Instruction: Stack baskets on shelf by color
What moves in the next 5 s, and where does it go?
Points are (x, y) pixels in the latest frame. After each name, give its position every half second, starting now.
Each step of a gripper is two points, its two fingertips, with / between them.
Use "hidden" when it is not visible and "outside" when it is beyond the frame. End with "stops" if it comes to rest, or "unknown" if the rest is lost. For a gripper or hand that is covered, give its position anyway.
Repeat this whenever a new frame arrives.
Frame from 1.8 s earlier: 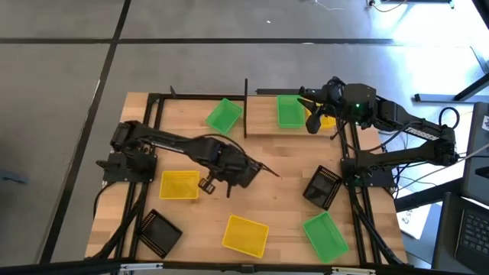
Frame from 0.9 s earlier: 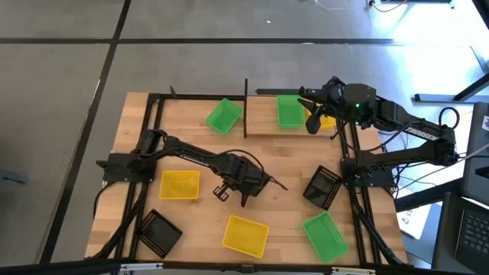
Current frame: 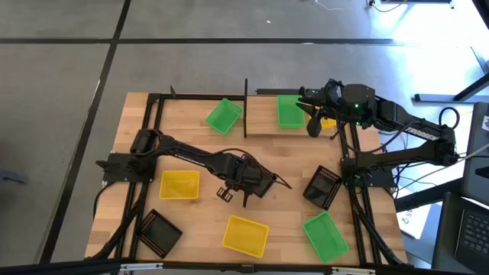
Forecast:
black plastic basket: (254, 176) (254, 176) (254, 176) (254, 176) (254, 176) (254, 176) (256, 174) (257, 171) (265, 156) (273, 129) (274, 107)
robot's left gripper: (242, 179)/(240, 182) (240, 168)/(239, 172) (228, 140)/(228, 144) (217, 129)/(219, 134) stops
robot's right gripper: (296, 104)/(298, 100) (299, 108)/(301, 104) (305, 134)/(305, 130) (286, 151)/(288, 148) (271, 163)/(273, 161) (264, 168)/(266, 165) (264, 170)/(266, 167) (265, 167)/(265, 166) (272, 160)/(272, 160) (284, 130)/(284, 130) (285, 109)/(285, 109)

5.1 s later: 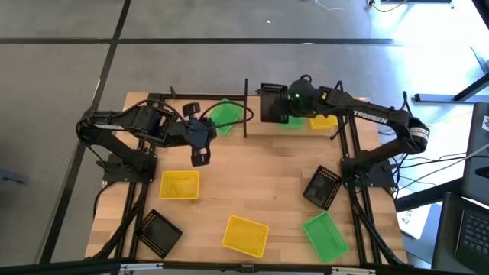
black plastic basket: (274, 103) (265, 105) (264, 110) (261, 112) (261, 112) (261, 112) (261, 112) (262, 111) (260, 116) (261, 113) (262, 112)
robot's right gripper: (282, 110)/(283, 110) (274, 112)/(274, 112) (273, 115)/(274, 115) (270, 115)/(271, 115) stops

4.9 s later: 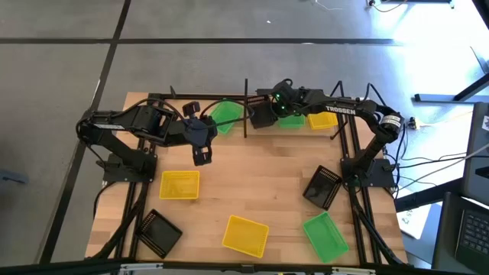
robot's left gripper: (216, 130)/(217, 135) (214, 130)/(215, 135) (214, 130)/(215, 135) (214, 130)/(215, 135) (214, 130)/(215, 135) (214, 130)/(215, 135) (214, 130)/(215, 135) (201, 132)/(204, 135) (199, 139)/(202, 142) (199, 154)/(202, 156) (201, 177)/(205, 178)
robot's right gripper: (271, 111)/(272, 111) (269, 111)/(273, 111) (265, 104)/(268, 102) (262, 105)/(263, 105) (264, 105)/(264, 105) (270, 104)/(270, 104) (268, 103)/(268, 103) (271, 101)/(271, 101) (287, 129)/(287, 129) (305, 159)/(305, 159) (308, 162)/(308, 162)

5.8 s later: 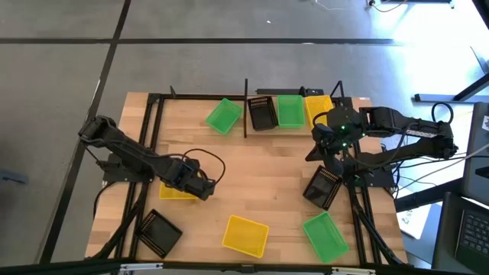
yellow plastic basket: (180, 185) (178, 184) (177, 183) (177, 180) (192, 173) (222, 166) (238, 168) (245, 172) stops
robot's left gripper: (197, 186)/(200, 187) (196, 185)/(200, 186) (195, 185)/(198, 186) (195, 185)/(198, 185) (208, 187)/(208, 187) (231, 181)/(231, 181) (242, 190)/(242, 190) (241, 190)/(241, 190) (240, 191)/(240, 191) (240, 190)/(240, 192) (247, 187)/(247, 190)
robot's right gripper: (306, 161)/(306, 161) (303, 160)/(303, 160) (302, 156)/(302, 156) (302, 156)/(302, 156) (301, 153)/(301, 153) (299, 148)/(299, 148) (297, 142)/(297, 142) stops

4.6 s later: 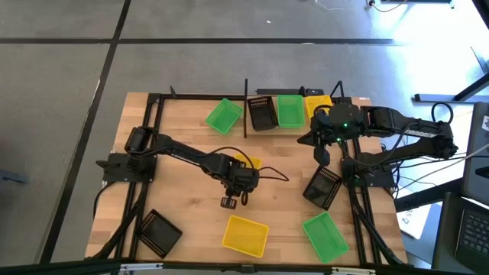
yellow plastic basket: (244, 173) (244, 173) (244, 173) (244, 173) (244, 173) (244, 173) (244, 173) (244, 173) (244, 173) (255, 165) (280, 143)
robot's left gripper: (240, 190)/(240, 192) (246, 186)/(246, 189) (231, 157)/(231, 161) (214, 136)/(215, 140) (209, 140)/(210, 143) (209, 142)/(210, 146) (209, 142)/(210, 146) (209, 142)/(210, 146) (209, 144)/(210, 148) (209, 148)/(209, 152) (209, 148)/(209, 152)
robot's right gripper: (298, 142)/(298, 142) (298, 142)/(298, 142) (296, 143)/(296, 143) (269, 151)/(269, 151) (265, 159)/(263, 154) (263, 176)/(259, 173) (261, 175)/(256, 172) (260, 177)/(255, 175) (261, 180)/(256, 178) (257, 175)/(256, 175) (263, 171)/(263, 170)

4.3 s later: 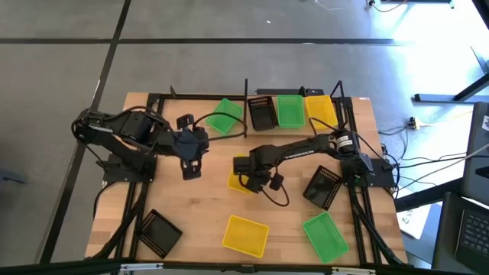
yellow plastic basket: (244, 173) (270, 152) (295, 130) (315, 113) (318, 112) (321, 110) (323, 110) (321, 111) stops
robot's left gripper: (209, 147)/(209, 151) (209, 148)/(209, 152) (209, 145)/(209, 149) (212, 136)/(213, 140) (217, 125)/(218, 129) stops
robot's right gripper: (259, 181)/(255, 179) (261, 173)/(261, 173) (277, 154)/(277, 154) (303, 122)/(303, 122) (317, 108)/(317, 108) (310, 105)/(310, 105) (312, 112)/(313, 112) (309, 110)/(313, 109) (305, 102)/(308, 102) stops

